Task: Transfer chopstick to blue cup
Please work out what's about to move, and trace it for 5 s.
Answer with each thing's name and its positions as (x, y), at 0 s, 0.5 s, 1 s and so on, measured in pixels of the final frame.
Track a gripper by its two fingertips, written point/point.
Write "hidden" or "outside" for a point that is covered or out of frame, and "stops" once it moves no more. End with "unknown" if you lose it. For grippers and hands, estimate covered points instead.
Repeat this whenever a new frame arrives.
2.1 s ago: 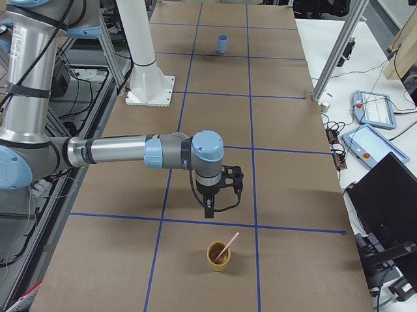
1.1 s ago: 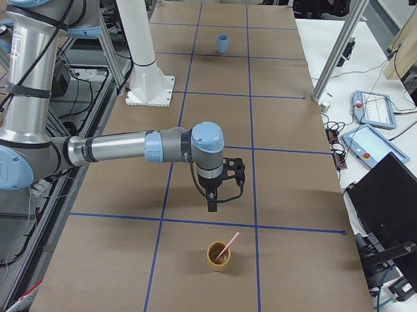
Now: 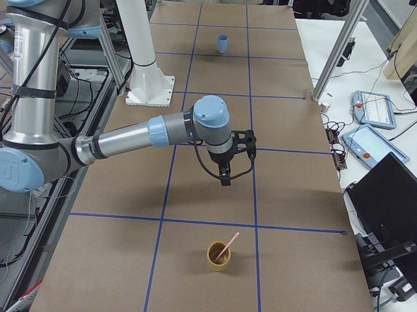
blue cup: (222, 44) (222, 44) (222, 44) (222, 44) (222, 44) (226, 44) (229, 50) (227, 65) (224, 80) (223, 84) (222, 85)
robot's left gripper: outside (239, 10)/(236, 14) (231, 27)/(229, 32) (227, 35)/(223, 41) (224, 43)/(223, 44) (224, 42)/(224, 42) (231, 48)/(231, 49) (225, 67)/(225, 67) (223, 80)/(223, 81) (222, 83)/(222, 84) (227, 72)/(226, 78)
robot's right gripper: (226, 160)/(228, 182) (231, 146)/(229, 165) (231, 144)/(228, 162) (231, 145)/(229, 162) (231, 145)/(229, 163) stops

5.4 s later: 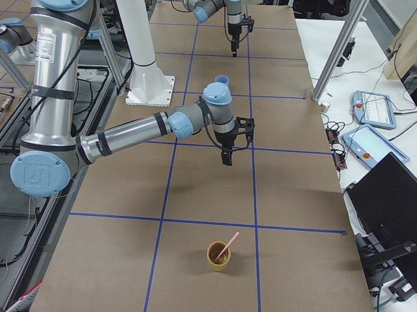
pink chopstick: (226, 248) (226, 248) (226, 248) (226, 248) (226, 248) (226, 248) (226, 247) (226, 246) (230, 243) (236, 234) (242, 212)
robot's left gripper: (237, 51)/(234, 59) (251, 19)/(246, 27) outside outside outside outside outside outside outside outside outside
robot's right gripper: (232, 147)/(230, 165) (231, 152)/(231, 170) (223, 179)/(225, 200) (217, 203)/(223, 225) (220, 220)/(228, 242) (228, 231)/(235, 249) (234, 233)/(240, 248) (237, 235)/(238, 239) (243, 234)/(244, 237) (249, 220)/(249, 223) (254, 202)/(255, 205)

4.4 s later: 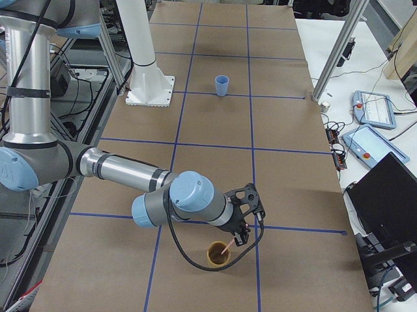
pink chopstick: (235, 239) (241, 217) (244, 186) (242, 136) (239, 85) (235, 74) (229, 75) (226, 76) (226, 80) stops
robot's right gripper: (247, 227)/(248, 229) (252, 206)/(252, 209) (259, 175)/(260, 178) (256, 115)/(256, 117) (253, 75)/(252, 77) (244, 61)/(243, 62) (238, 65)/(237, 66) (233, 69)/(232, 70) (237, 63)/(232, 68) (250, 56)/(243, 65) (269, 77)/(266, 89)

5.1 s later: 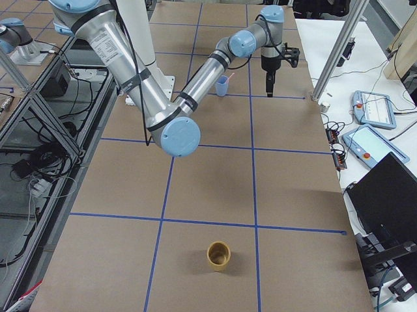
robot's right gripper: (271, 84)/(269, 97) (262, 138)/(264, 156) (226, 186)/(225, 207) (217, 195)/(215, 217) (216, 197)/(214, 219) (216, 197)/(214, 219) (213, 200)/(211, 222) stops

